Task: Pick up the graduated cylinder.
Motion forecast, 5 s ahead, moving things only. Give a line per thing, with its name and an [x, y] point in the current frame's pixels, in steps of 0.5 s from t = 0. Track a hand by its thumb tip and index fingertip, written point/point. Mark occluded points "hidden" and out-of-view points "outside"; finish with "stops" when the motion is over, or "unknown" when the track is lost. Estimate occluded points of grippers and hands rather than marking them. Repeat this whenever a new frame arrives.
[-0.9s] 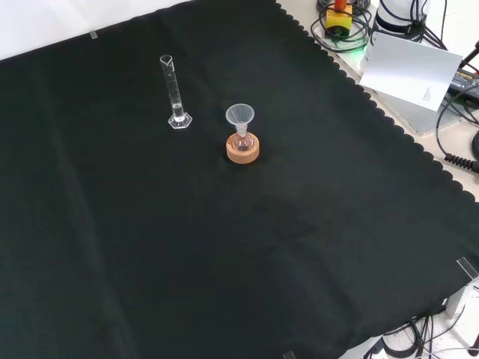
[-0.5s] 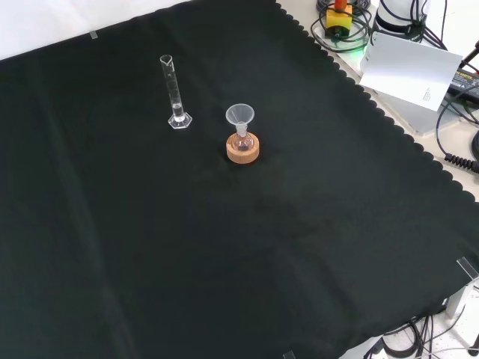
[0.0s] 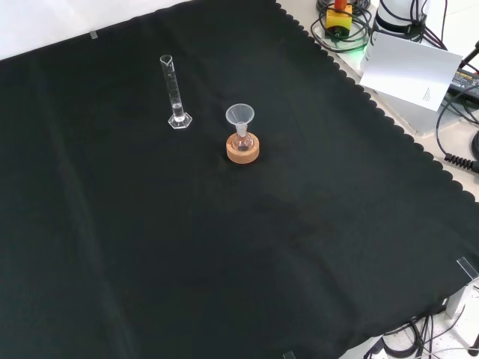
five-fingered robot hand: outside outside outside [192, 12]/[146, 0] [193, 25]/[145, 13] [193, 31]/[146, 20] [191, 27]/[141, 10] outside [195, 67]/[148, 59] [194, 69]/[147, 60] [192, 80]/[147, 72]

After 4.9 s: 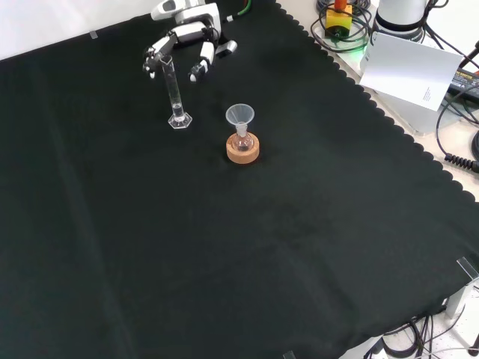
glass graduated cylinder: [174, 93] [174, 93] [174, 93] [174, 93] [174, 93] [174, 93] [172, 91] [173, 83] [176, 74] [178, 64] [196, 58]
five-fingered robot hand: [192, 79]/[147, 70] [188, 87]/[147, 80] [184, 92]/[147, 86] [183, 93]/[149, 89] [184, 96]/[150, 92] [182, 95]/[150, 93] [178, 94]/[153, 93] [179, 89]/[157, 89] [182, 83]/[162, 82] [184, 77]/[166, 76] [202, 71]/[184, 71]

